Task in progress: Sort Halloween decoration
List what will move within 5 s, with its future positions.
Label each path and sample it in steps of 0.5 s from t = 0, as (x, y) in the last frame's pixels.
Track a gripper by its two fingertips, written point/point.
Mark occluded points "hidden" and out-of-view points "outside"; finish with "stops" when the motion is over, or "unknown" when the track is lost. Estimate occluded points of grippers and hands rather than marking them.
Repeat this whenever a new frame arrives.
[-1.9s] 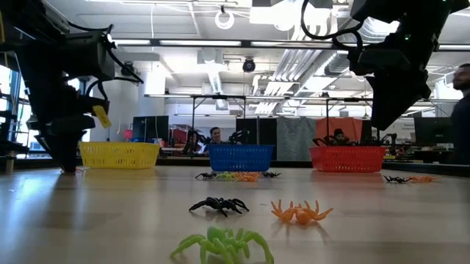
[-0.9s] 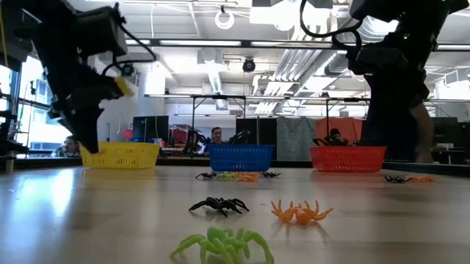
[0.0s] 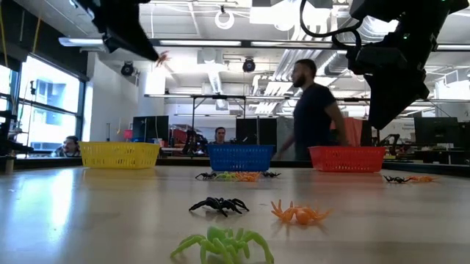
orange toy spider: (162, 58) (190, 47) (217, 69) (225, 110) (223, 144) hidden hidden hidden hidden hidden hidden
robot's left gripper: (159, 57)/(159, 57) (185, 40)/(185, 40) (222, 70)/(222, 70) (224, 113)/(224, 113) (222, 139)/(222, 139) (222, 139)/(225, 139) (217, 102)/(218, 99) (115, 67)/(110, 58) (158, 107)/(149, 102) (211, 159)/(201, 158) (215, 151)/(193, 148)
robot's right gripper: (372, 126)/(378, 129) (372, 126)/(378, 129) (371, 126)/(377, 129) (371, 126)/(377, 129) (371, 126)/(377, 129) (371, 126)/(377, 129) (371, 126)/(377, 129) (370, 126)/(376, 129) (366, 124)/(372, 127) (356, 119)/(362, 124) (347, 114)/(353, 119)

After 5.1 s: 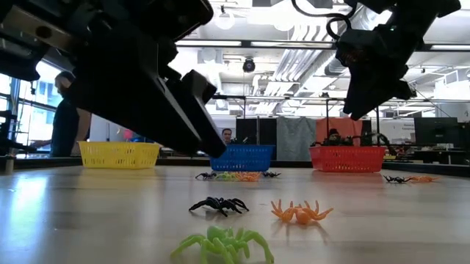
black toy spider: (219, 205) (219, 205) (219, 205) (219, 205) (227, 203) (220, 197) (189, 139) (155, 80) (140, 88) (134, 128) (132, 144)
robot's left gripper: (217, 149)/(194, 146) (223, 144)/(193, 140) (226, 200)/(195, 203) (230, 213)/(205, 220) (207, 231)/(196, 235) (200, 229)/(200, 229) (183, 139)/(183, 139) (151, 72)/(151, 72) (139, 83)/(139, 83) (130, 130)/(130, 130) (131, 139)/(131, 140)

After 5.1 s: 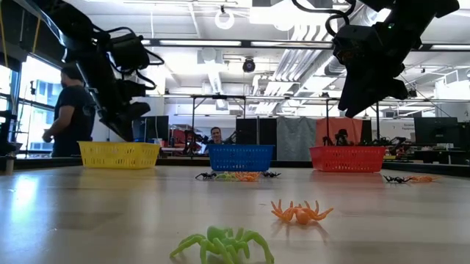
black toy spider: (206, 176) (206, 176) (206, 176) (206, 176) (206, 176) (206, 176) (209, 176) (210, 176) (202, 153) (171, 123) (130, 113)
robot's left gripper: (131, 140)/(132, 140) (130, 140)/(135, 141) (149, 120)/(155, 119) (192, 107)/(196, 101) (200, 156)/(203, 157) (205, 168)/(207, 169) (202, 180)/(204, 182) (200, 183)/(200, 183) (202, 162)/(202, 162) (169, 108)/(169, 108) (119, 108)/(119, 108)

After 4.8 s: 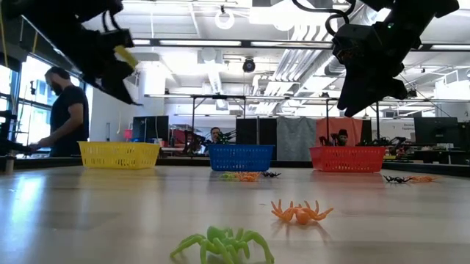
black toy spider: (134, 103) (123, 128) hidden hidden hidden hidden hidden hidden hidden hidden hidden
robot's left gripper: (131, 101)/(131, 101) (124, 124)/(124, 124) (127, 130)/(129, 130) (125, 130)/(130, 130) (166, 107)/(168, 103) (209, 138)/(209, 135) (227, 171)/(227, 172) (224, 178)/(224, 179) (225, 171)/(226, 172) (222, 173)/(222, 175) (219, 167)/(218, 168)

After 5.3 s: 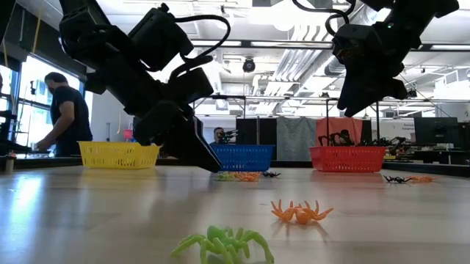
green toy spider: (228, 177) (228, 177) (232, 177) (240, 176) (240, 172) (239, 149) (241, 97) (242, 78) (244, 70) (246, 68) (248, 65)
robot's left gripper: (219, 166)/(217, 169) (220, 166)/(218, 168) (231, 181)/(231, 184) (229, 184)/(229, 184) (233, 178)/(233, 178) (232, 157)/(232, 157) (237, 94)/(237, 94) (237, 76)/(237, 76) (239, 71)/(239, 71) (240, 70)/(240, 70) (242, 66)/(242, 66)
robot's right gripper: (340, 109)/(346, 116) (340, 109)/(346, 116) (340, 109)/(346, 116) (340, 109)/(346, 116) (340, 109)/(346, 116) (340, 109)/(346, 116) (340, 109)/(346, 116) (336, 108)/(341, 113) (316, 99)/(324, 106) (260, 57)/(265, 70) (241, 49)/(245, 65)

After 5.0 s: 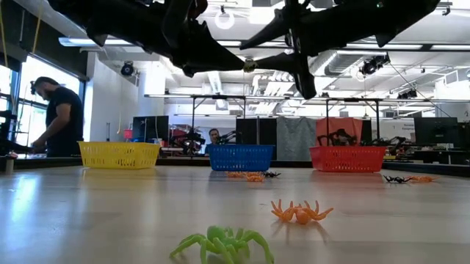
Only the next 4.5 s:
green toy spider: (248, 65) (248, 65) (242, 63) (224, 169) stops
orange toy spider: (254, 177) (254, 177) (254, 177) (254, 177) (254, 177) (254, 177) (254, 177) (256, 176) (260, 173) (253, 136)
robot's left gripper: (242, 66)/(242, 66) (242, 65)/(242, 65) (241, 68)/(241, 68) (239, 73)/(239, 73) (219, 107)/(219, 107) (217, 109)/(217, 109) (203, 125)/(203, 125) (203, 125)/(203, 125) (199, 125)/(199, 125) (184, 104)/(184, 104)
robot's right gripper: (241, 49)/(245, 65) (241, 53)/(245, 68) (242, 44)/(247, 61) (244, 51)/(249, 67) (280, 122)/(287, 133) (248, 156)/(254, 161) (253, 182)/(256, 180) (256, 189)/(259, 188) (271, 184)/(271, 184) (256, 142)/(256, 142)

